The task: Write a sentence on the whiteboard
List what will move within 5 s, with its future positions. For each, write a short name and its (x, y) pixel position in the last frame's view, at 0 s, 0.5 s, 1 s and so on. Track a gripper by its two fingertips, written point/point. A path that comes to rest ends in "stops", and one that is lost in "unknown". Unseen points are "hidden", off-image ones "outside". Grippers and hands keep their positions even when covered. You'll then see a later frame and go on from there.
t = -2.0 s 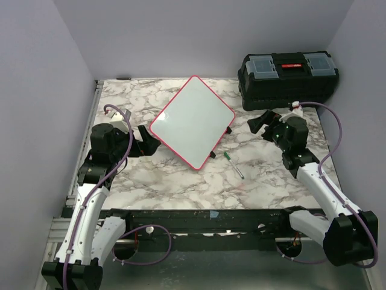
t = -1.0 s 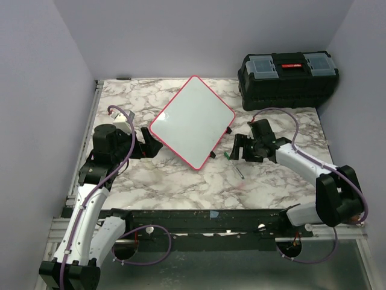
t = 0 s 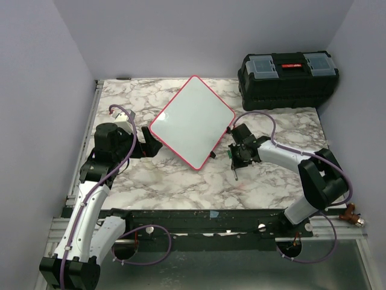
white marker pen: (233, 166) (232, 161) (222, 153) (206, 145) (197, 138) (193, 137) (187, 142) (183, 141) (182, 137) (189, 131) (191, 123)
green marker cap: (230, 155) (227, 149) (217, 140) (200, 133) (189, 128) (184, 130) (177, 136) (173, 136) (170, 134) (176, 129) (176, 122)
robot's left gripper: (143, 143)/(162, 144) (143, 143)/(162, 144) (150, 141)/(166, 143) (167, 142)/(178, 141) (175, 141)/(183, 134) (176, 138)/(183, 129) (177, 136)/(183, 129) (179, 134)/(180, 132) (178, 132)/(179, 131) (176, 125)/(177, 125) (175, 117)/(176, 117)
robot's right gripper: (233, 167)/(234, 167) (233, 165)/(233, 165) (225, 152)/(225, 152) (204, 150)/(204, 149) (198, 140)/(198, 140) (196, 139)/(196, 139) (191, 141)/(192, 141) (190, 142)/(190, 142) (185, 145)/(198, 130) (200, 115)/(217, 108) (198, 118)/(205, 113)

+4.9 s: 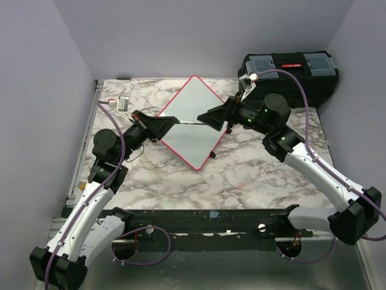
white marker pen: (191, 123) (194, 124) (197, 119) (198, 119) (200, 119) (201, 119) (201, 120) stops
robot's left gripper: (175, 117)/(176, 117) (176, 117)/(177, 117) (179, 112)/(179, 113) (179, 113)/(180, 114) (182, 113)/(183, 114) (183, 113)/(184, 115) (183, 114)/(184, 116) (183, 117)/(183, 118) stops
robot's right gripper: (198, 117)/(207, 112) (199, 122)/(198, 117) (198, 124)/(196, 122) (196, 124)/(194, 122) stops

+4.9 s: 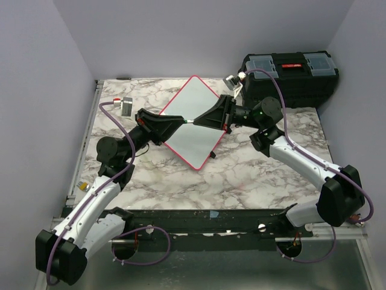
white marker pen: (200, 121) (199, 128) (197, 132) (195, 129) (197, 132) (198, 134) (199, 134) (201, 135) (203, 134) (206, 132) (209, 132)
green marker cap: (182, 121) (181, 128) (179, 132) (159, 123) (144, 140) (138, 156) (140, 164) (143, 162) stops
robot's left gripper: (183, 116)/(183, 118) (180, 123)/(181, 124) (177, 126)/(178, 127) (157, 118)/(158, 118) (139, 129)/(141, 128) (133, 158)/(134, 156) (134, 164)/(136, 162) (127, 167)/(138, 154) (122, 135)/(138, 127) (137, 95)/(155, 93) (162, 92)/(174, 92)
robot's right gripper: (193, 122)/(193, 122) (193, 128)/(193, 127) (192, 132)/(192, 132) (197, 129)/(197, 129) (197, 132)/(197, 132) (197, 134)/(198, 134) (198, 135)/(199, 135) (199, 136)/(200, 135) (202, 134)/(202, 134) (204, 131)/(205, 131) (209, 130)/(209, 130)

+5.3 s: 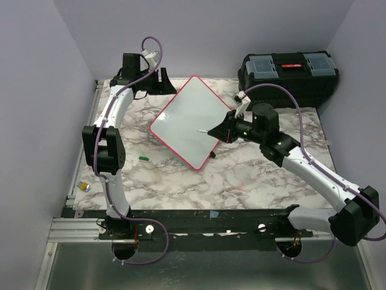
white marker pen: (211, 132) (205, 125) (199, 119) (196, 119) (184, 126) (179, 124) (176, 123) (176, 123) (181, 128) (181, 128) (178, 123)
robot's left gripper: (166, 91)/(175, 91) (173, 100)/(176, 99) (175, 101)/(177, 100) (177, 102)/(177, 102) (180, 102)/(180, 102) (182, 101)/(182, 101) stops
robot's right gripper: (209, 132)/(210, 131) (202, 125)/(203, 125) (195, 118)/(196, 118) (194, 119)/(195, 118) (180, 126)/(181, 125) (175, 121)/(176, 121) (172, 122)/(173, 121) (171, 123)/(172, 122) (176, 128)/(177, 128) (178, 130)/(179, 129) (173, 121)/(174, 120)

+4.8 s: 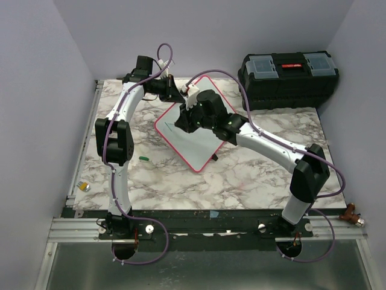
white marker pen: (179, 124) (177, 122) (177, 121) (180, 119) (185, 124) (182, 130) (184, 121) (186, 117) (185, 116) (187, 117) (191, 121)
robot's right gripper: (176, 124)/(176, 123) (173, 123)/(174, 122) (174, 121)/(174, 121) (177, 117)/(178, 117) (180, 124)/(181, 123) (178, 130)/(178, 130) (179, 124)/(180, 124) (184, 117)/(185, 116) (182, 114)/(183, 114) (183, 116)/(184, 116) (188, 122)/(189, 122)

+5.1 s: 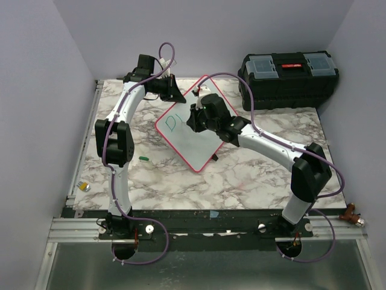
white marker pen: (191, 122) (189, 119) (188, 116) (189, 113) (195, 112) (197, 115) (196, 114) (196, 113) (197, 112) (197, 114) (197, 117)
robot's right gripper: (188, 122)/(189, 122) (186, 119)/(187, 119) (184, 115)/(185, 114) (185, 113)/(186, 112) (193, 112)/(194, 112) (195, 114)/(196, 114) (193, 114)/(194, 114) (195, 113)/(196, 113) (193, 111)/(194, 111) (192, 112)/(193, 112) (193, 117)/(194, 117)

